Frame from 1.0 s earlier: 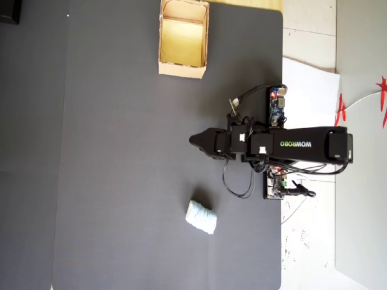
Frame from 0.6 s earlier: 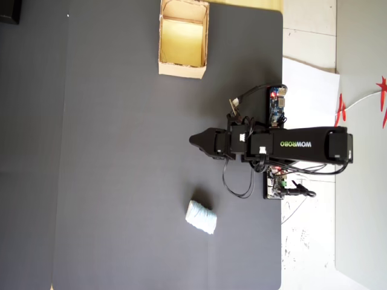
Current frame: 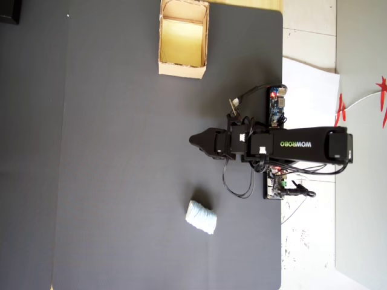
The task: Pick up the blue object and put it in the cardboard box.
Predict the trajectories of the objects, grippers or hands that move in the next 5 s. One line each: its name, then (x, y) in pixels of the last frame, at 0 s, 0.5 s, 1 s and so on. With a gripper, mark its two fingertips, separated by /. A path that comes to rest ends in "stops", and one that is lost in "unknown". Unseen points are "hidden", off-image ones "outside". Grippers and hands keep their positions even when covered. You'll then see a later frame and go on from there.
black robot gripper: (190, 140)/(192, 141) (190, 140)/(192, 141) (190, 140)/(192, 141) (190, 153)/(193, 154) (191, 167)/(193, 167) (196, 186)/(199, 185) (200, 202)/(202, 200) (197, 216)/(204, 207) (200, 225)/(209, 209) (195, 233)/(207, 213) (193, 234)/(203, 217)

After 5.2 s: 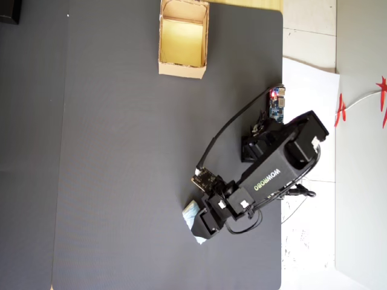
light blue spool of string: (198, 222) (193, 201) (192, 160) (191, 113) (191, 67) (190, 41) (182, 30) (178, 24) stops
black robot gripper: (193, 233)/(201, 218) (187, 209)/(195, 201) (186, 163)/(193, 163) (186, 112)/(191, 119) (186, 60)/(189, 76) (186, 32)/(188, 52) (186, 22)/(188, 48) (183, 27)/(185, 54) (177, 67)/(181, 87) (180, 92)/(183, 106) (184, 111)/(187, 119)

